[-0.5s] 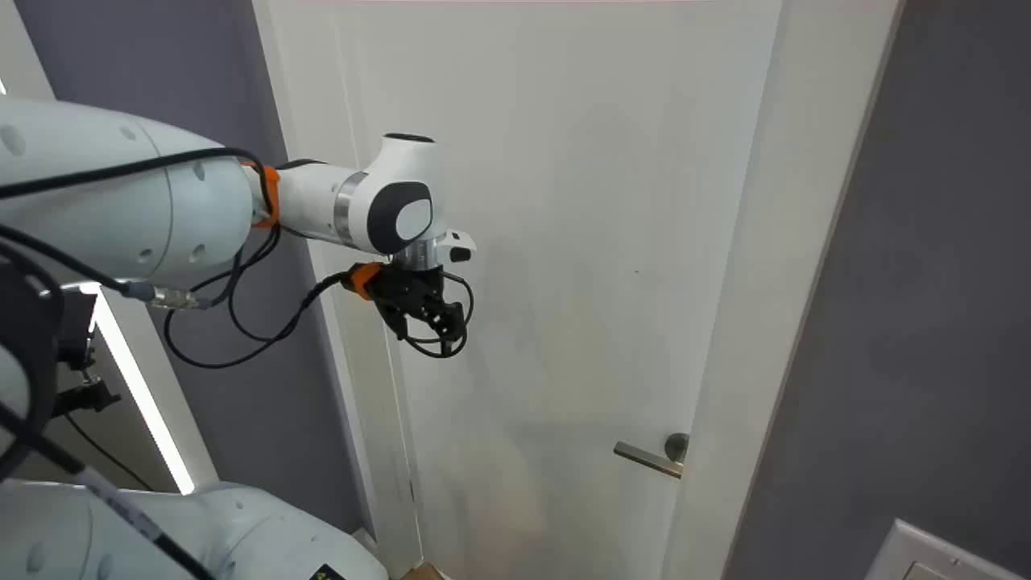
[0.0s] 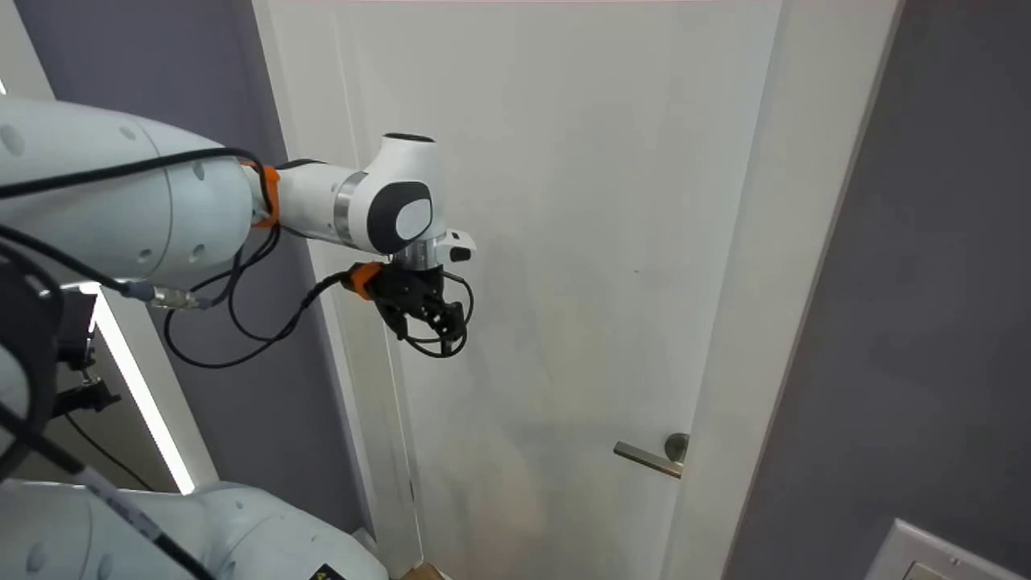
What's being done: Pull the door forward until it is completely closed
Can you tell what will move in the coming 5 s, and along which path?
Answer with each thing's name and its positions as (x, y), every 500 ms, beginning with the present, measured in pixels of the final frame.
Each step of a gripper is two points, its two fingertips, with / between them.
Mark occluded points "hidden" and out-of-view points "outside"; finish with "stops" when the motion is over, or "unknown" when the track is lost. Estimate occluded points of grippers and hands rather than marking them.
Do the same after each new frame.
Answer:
gripper: (448, 351)/(408, 336) (457, 361)/(419, 344) (513, 413)/(481, 385) (547, 463)/(521, 423) (550, 467)/(525, 426) (576, 477)/(563, 430) (605, 480)/(600, 431) (615, 481)/(617, 432) (624, 481)/(631, 432) (626, 487)/(633, 439) (626, 500)/(634, 452)

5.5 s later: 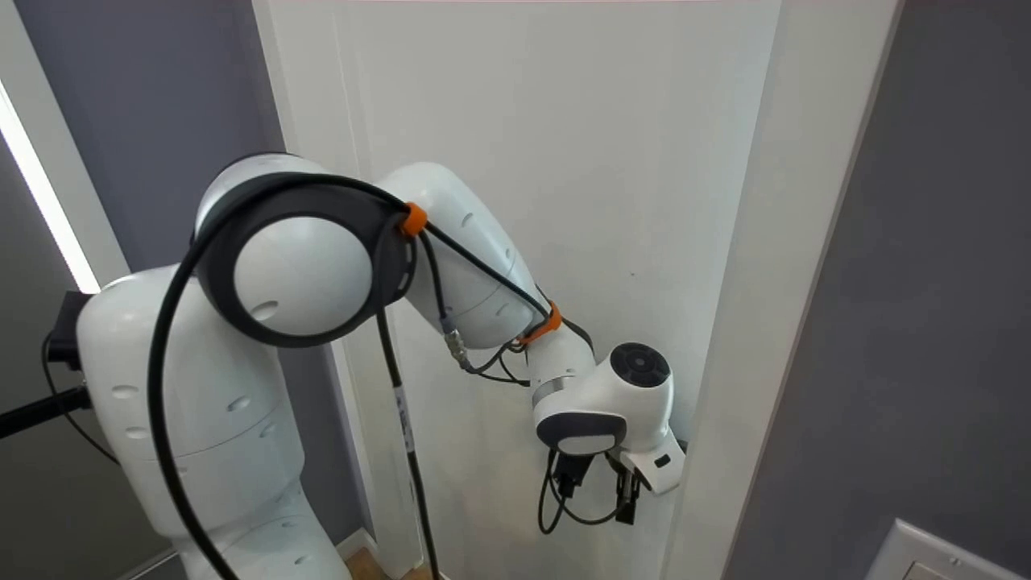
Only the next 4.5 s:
white door with metal handle: (546, 298) (541, 307) (532, 314) stops
gripper: (626, 513)/(631, 465) (618, 533)/(624, 484) (608, 556)/(618, 503) (606, 552)/(618, 500) (603, 539)/(607, 484) (599, 520)/(593, 465) (613, 495)/(596, 440) (611, 495)/(581, 438) (595, 490)/(556, 435) (596, 492)/(553, 437)

